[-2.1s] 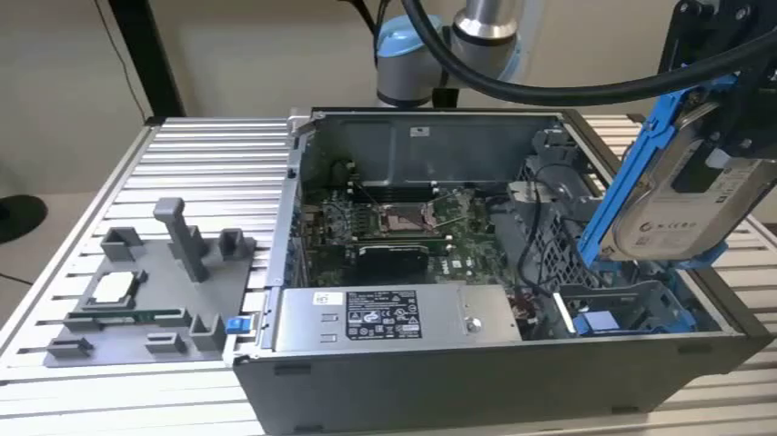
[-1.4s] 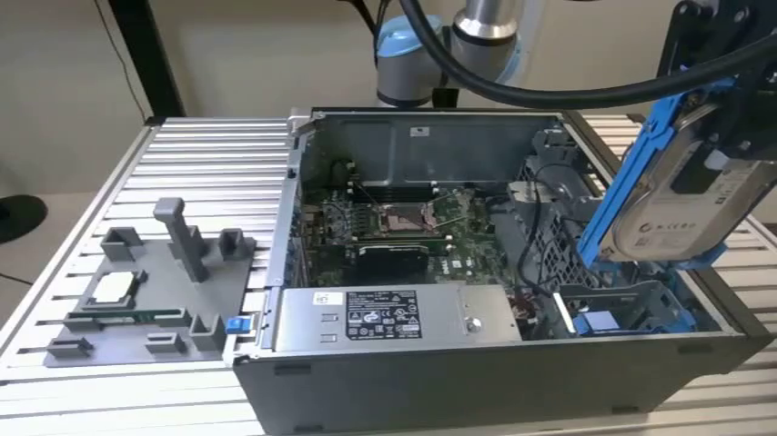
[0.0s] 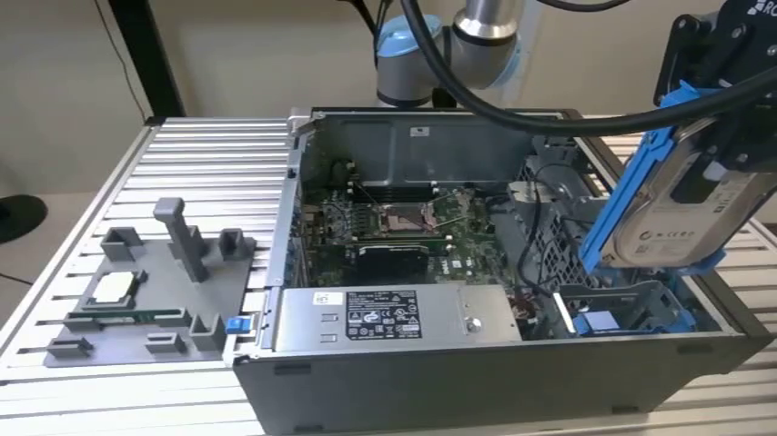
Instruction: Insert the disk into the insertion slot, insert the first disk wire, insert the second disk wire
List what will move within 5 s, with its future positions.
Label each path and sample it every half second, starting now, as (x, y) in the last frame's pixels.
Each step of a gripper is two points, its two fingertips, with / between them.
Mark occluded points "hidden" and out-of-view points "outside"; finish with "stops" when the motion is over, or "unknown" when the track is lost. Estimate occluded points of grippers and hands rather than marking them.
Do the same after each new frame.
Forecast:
hard disk in blue caddy: (686, 189) (685, 192) (685, 193) (685, 193) (684, 195) (682, 198) (681, 201) stops
gripper: (670, 187)/(670, 187) (669, 191)/(669, 191) (669, 191)/(669, 191) (669, 191)/(669, 191) (667, 194)/(667, 194) (666, 197)/(666, 197) (666, 200)/(666, 200) stops

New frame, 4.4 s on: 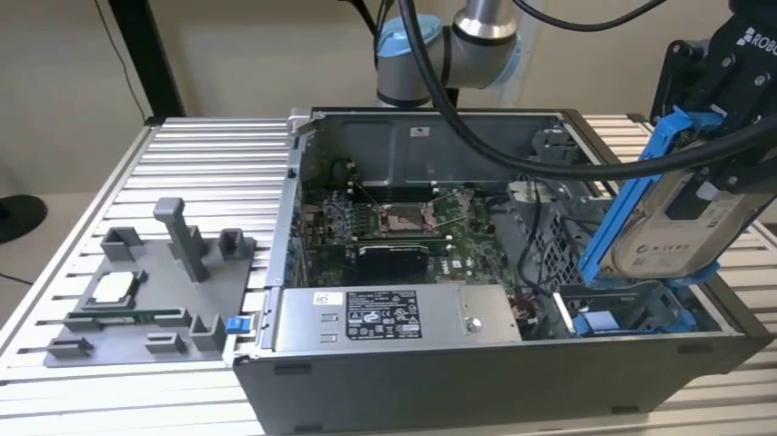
hard disk in blue caddy: (680, 202) (679, 204) (676, 208) (672, 215) (669, 219) (665, 224) (661, 229) (657, 233) (655, 236) (653, 239) (651, 242)
gripper: (665, 203)/(665, 203) (665, 203)/(665, 203) (662, 209)/(662, 209) (658, 216)/(658, 216) (653, 220)/(653, 220) (649, 223)/(649, 223) (644, 229)/(644, 229) (640, 235)/(640, 235) (638, 238)/(638, 238) stops

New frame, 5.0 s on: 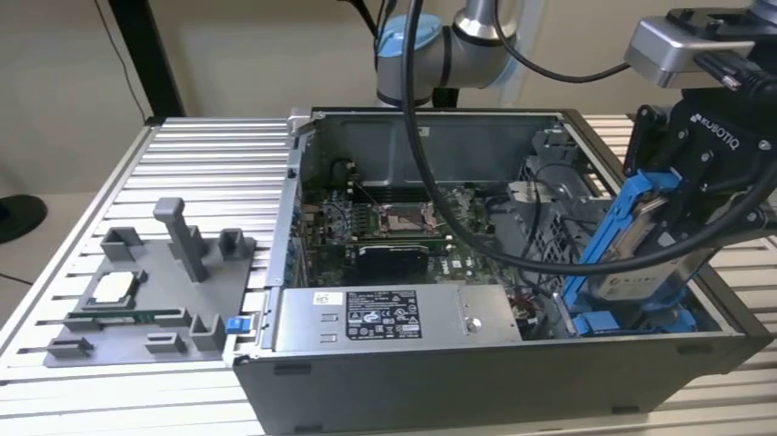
hard disk in blue caddy: (651, 242) (647, 248) (643, 255) (637, 262) (636, 263) (635, 265) (632, 269) (623, 284) (615, 299) (606, 313) (605, 316)
gripper: (634, 243)/(634, 243) (631, 247)/(631, 247) (627, 254)/(627, 254) (622, 261)/(622, 261) (620, 265)/(620, 265) (620, 265)/(620, 265) (620, 265)/(620, 265) (605, 221)/(654, 296) stops

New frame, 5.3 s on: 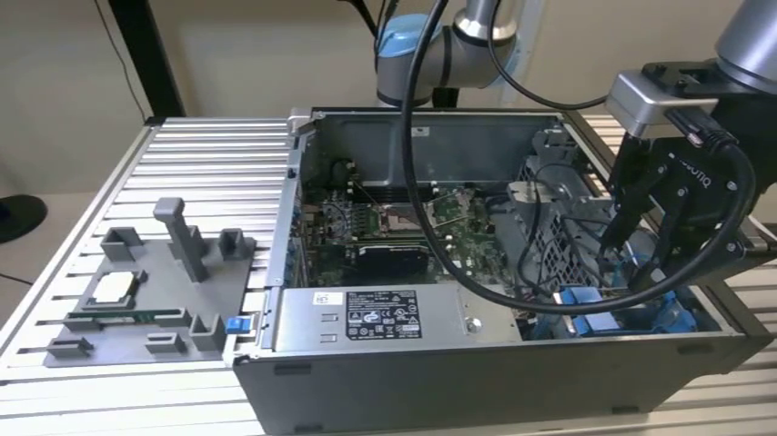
gripper: (605, 221)/(654, 296) (611, 210)/(663, 286) (614, 206)/(666, 281) (623, 203)/(676, 276) (617, 198)/(668, 268) (612, 197)/(661, 265) (608, 195)/(655, 263) (605, 191)/(650, 259) (604, 187)/(648, 255) (604, 184)/(646, 253) (608, 189)/(651, 260)

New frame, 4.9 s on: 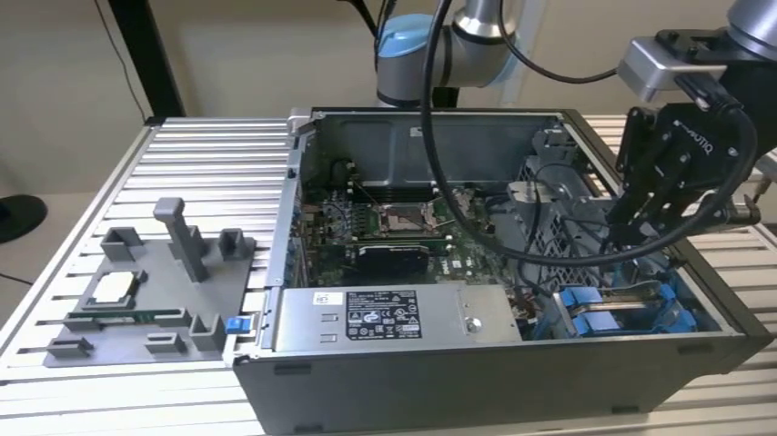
black disk wire: (590, 225) (590, 227) (590, 228) (591, 230) (598, 234) (605, 236) (609, 237) stops
gripper: (607, 188)/(650, 258) (619, 233)/(619, 233) (619, 235)/(619, 235) (620, 238)/(620, 238) (629, 249)/(629, 249) (641, 259)/(641, 259) (649, 266)/(649, 266) (650, 266)/(650, 266) (650, 266)/(650, 266) (656, 267)/(656, 267) (658, 270)/(658, 270)

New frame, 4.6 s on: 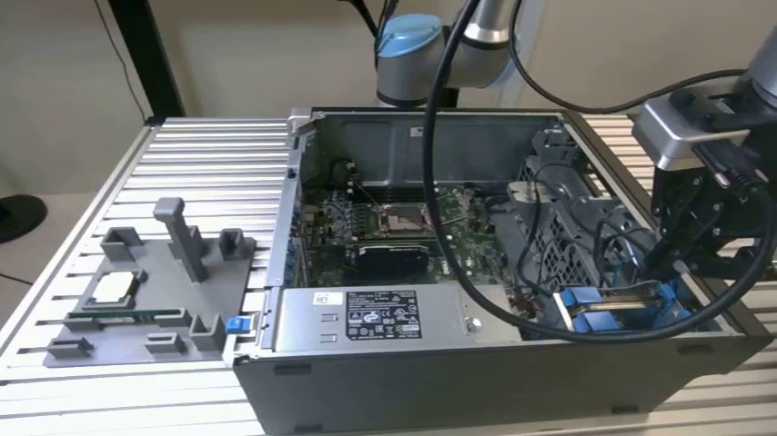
gripper: (657, 267)/(657, 267) (657, 271)/(657, 271) (653, 277)/(653, 277) (649, 279)/(649, 279) (647, 279)/(647, 279) (645, 280)/(645, 280) (644, 280)/(644, 280) (647, 280)/(647, 280) (645, 280)/(645, 280) stops

